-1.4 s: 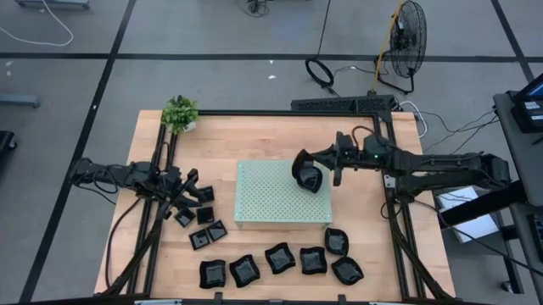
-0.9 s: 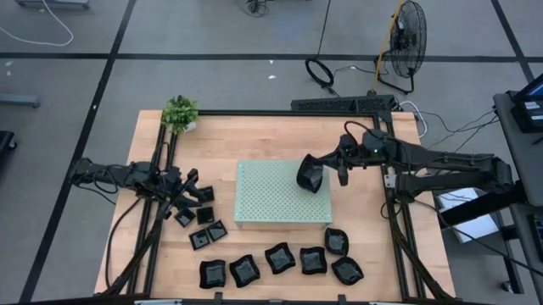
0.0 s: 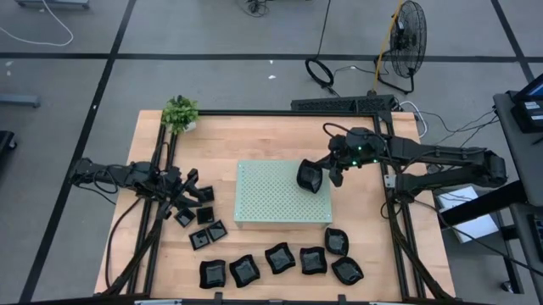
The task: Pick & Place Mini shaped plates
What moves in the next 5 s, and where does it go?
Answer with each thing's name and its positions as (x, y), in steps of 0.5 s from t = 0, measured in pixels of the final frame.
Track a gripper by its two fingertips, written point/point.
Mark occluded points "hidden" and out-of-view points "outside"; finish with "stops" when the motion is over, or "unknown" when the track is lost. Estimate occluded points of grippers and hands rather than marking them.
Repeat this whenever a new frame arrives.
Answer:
robot's right gripper: (316, 161)/(316, 161) (318, 157)/(319, 153) (324, 188)/(323, 183) (333, 184)/(332, 178) (344, 127)/(347, 123) (329, 148)/(330, 143) (329, 210)/(327, 205) (342, 248)/(341, 244) (349, 265)/(350, 263) (350, 264)/(352, 258) (349, 264)/(351, 258)

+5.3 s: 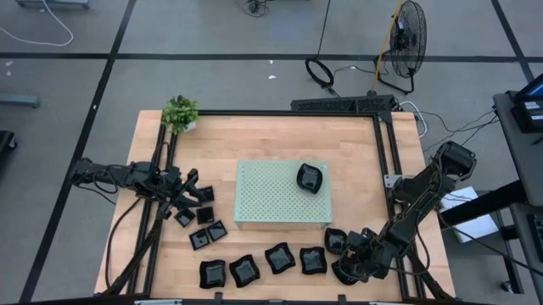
black wavy plate: (347, 270) (349, 273) (337, 265) (321, 253) (305, 242) (286, 199) (298, 167) (306, 175) (308, 178) stops
robot's right gripper: (349, 267)/(351, 261) (350, 265)/(351, 264) (354, 268)/(354, 268) (334, 242)/(334, 242) (312, 229)/(312, 229) (295, 186)/(295, 186) (310, 160)/(310, 160) (317, 167)/(317, 167) (318, 174)/(318, 174) stops

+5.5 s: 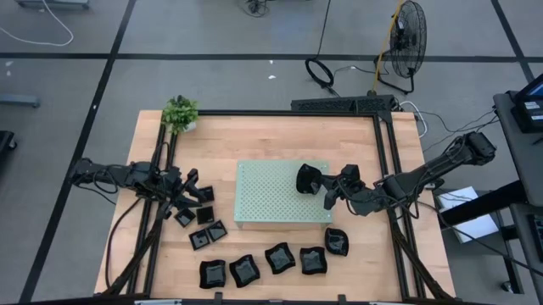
robot's right gripper: (319, 175)/(319, 175) (319, 175)/(319, 174) (318, 175)/(321, 172) (303, 217)/(304, 206) (313, 238)/(317, 227) (337, 246)/(343, 240) (341, 245)/(348, 241) (347, 237)/(354, 233) (346, 238)/(354, 234) (347, 239)/(351, 237) (349, 238)/(349, 238)

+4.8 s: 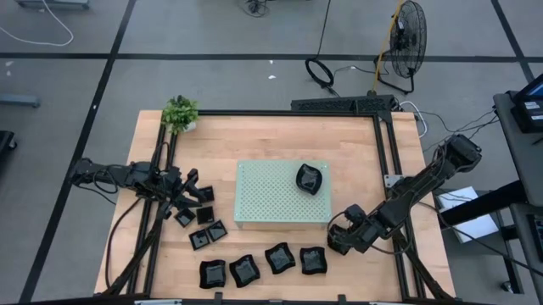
black wavy plate: (339, 240) (339, 248) (332, 258) (305, 224) (308, 187) (308, 184) (309, 181) stops
robot's right gripper: (348, 239)/(349, 238) (347, 242)/(347, 242) (339, 249)/(339, 249) (315, 216)/(315, 216) (320, 181)/(320, 181) (323, 173)/(323, 173) (321, 172)/(321, 171) (329, 166)/(330, 164) (341, 182)/(341, 178) (353, 177)/(353, 172) (351, 194)/(350, 189)

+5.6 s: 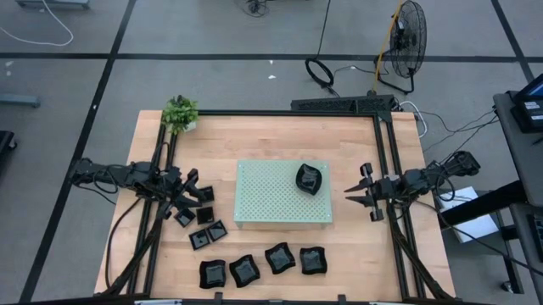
small black square plate: (205, 194) (205, 194) (205, 194) (205, 194) (205, 194) (205, 194) (204, 194) (204, 196) (210, 183) (222, 169) (255, 169)
robot's left gripper: (206, 200)/(202, 206) (206, 187)/(203, 194) (207, 170)/(210, 173) (192, 188)/(202, 192) (190, 192)/(200, 193) (192, 193)/(203, 194) (193, 194)/(200, 194) (198, 195)/(199, 195) (207, 183)/(208, 183) (220, 159)/(220, 159) (253, 163)/(253, 163)

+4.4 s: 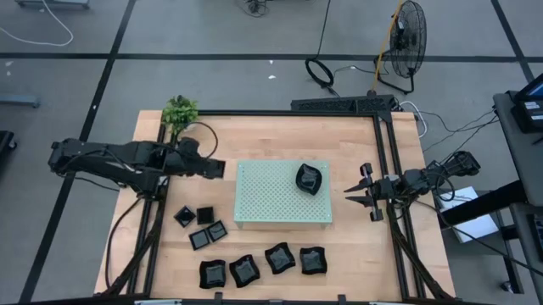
small black square plate: (216, 169) (248, 169) (255, 172) stops
small black square plate: (185, 217) (185, 217) (185, 217) (185, 217) (185, 217) (185, 217) (185, 217) (186, 216) (192, 211) (198, 206) (208, 195)
robot's left gripper: (212, 162)/(213, 163) (248, 159)/(248, 159) (253, 169)/(254, 169) (250, 166)/(251, 167) (243, 164)/(244, 166) (201, 180)/(208, 183) (179, 206)/(190, 209) (180, 209)/(188, 212) (185, 216)/(190, 218) (194, 208)/(196, 209) (201, 190)/(203, 190)

